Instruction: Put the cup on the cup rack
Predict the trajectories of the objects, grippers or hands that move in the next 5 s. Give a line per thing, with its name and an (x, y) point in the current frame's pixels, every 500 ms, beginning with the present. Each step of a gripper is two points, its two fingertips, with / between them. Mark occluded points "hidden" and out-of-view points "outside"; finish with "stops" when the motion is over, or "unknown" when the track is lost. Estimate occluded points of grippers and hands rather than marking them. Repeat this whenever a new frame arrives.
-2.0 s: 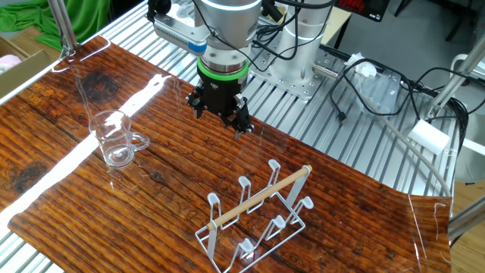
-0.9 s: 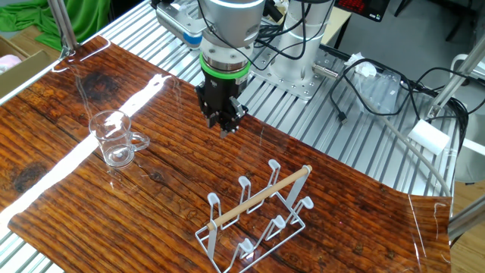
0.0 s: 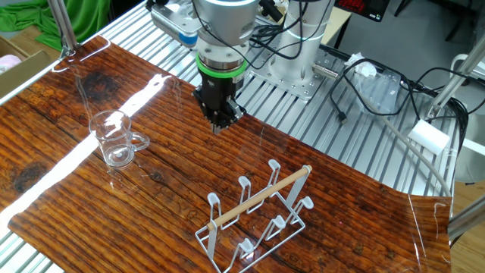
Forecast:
gripper: (218, 130)/(218, 130) (211, 131)/(211, 131) (205, 130)/(205, 130) (192, 130)/(192, 130) (175, 129)/(175, 129) (161, 127)/(161, 127) (146, 129)/(146, 129) (131, 130)/(131, 130) (133, 131)/(133, 131) (132, 132)/(132, 132) (137, 134)/(128, 130)

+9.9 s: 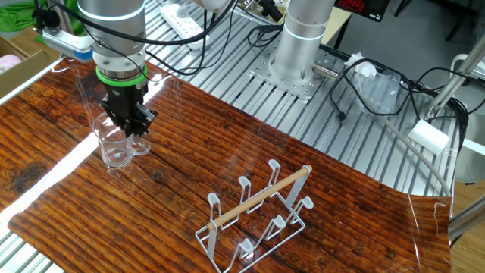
clear glass cup with handle: (118, 140) (120, 140) (120, 140) (121, 141) (122, 142) (124, 144) (129, 149) (142, 152) (171, 152) (195, 152) (203, 155)
gripper: (138, 141)/(130, 137) (135, 139)/(133, 138) (135, 139)/(133, 138) (135, 139)/(133, 137) (135, 138)/(133, 137) (136, 139)/(134, 138) (137, 144)/(135, 143) (143, 147)/(142, 146) (174, 145)/(173, 144) (203, 145)/(202, 145) (213, 146)/(212, 145)

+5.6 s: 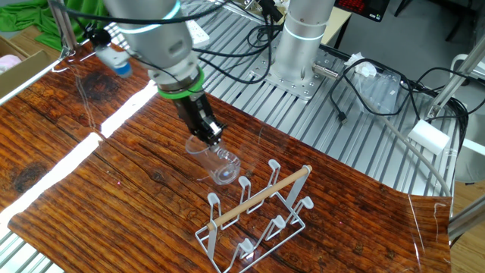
gripper: (217, 148)/(216, 148) (218, 151)/(217, 150) (216, 151)/(216, 150) (208, 150)/(207, 150) (207, 150)/(206, 150) (206, 150)/(206, 150) (208, 152)/(204, 150) (207, 154)/(202, 152) (207, 155)/(197, 150) (203, 155)/(192, 151) (200, 157)/(189, 152)

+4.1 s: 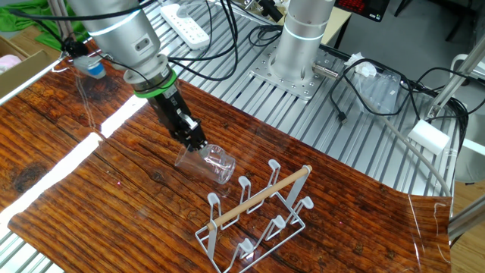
clear glass cup with handle: (205, 162) (205, 162) (204, 162) (203, 162) (203, 162) (201, 163) (201, 164) (199, 167) (196, 177) (194, 184) (192, 191)
gripper: (206, 155)/(196, 151) (202, 155)/(192, 151) (200, 157)/(189, 152) (199, 157)/(187, 152) (196, 158)/(185, 153) (194, 160)/(179, 153) (193, 160)/(176, 152) (188, 160)/(172, 151) (189, 158)/(172, 149) (196, 160)/(180, 149) (213, 159)/(198, 146)

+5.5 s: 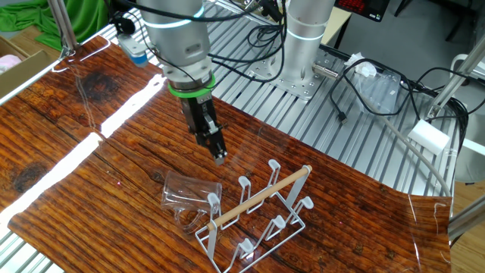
gripper: (221, 163)/(205, 145) (222, 170)/(209, 150) (220, 177)/(210, 156) (219, 193)/(210, 163) (216, 199)/(206, 167) (214, 197)/(205, 165) (212, 197)/(203, 165) (212, 199)/(202, 166) (213, 197)/(202, 165) stops

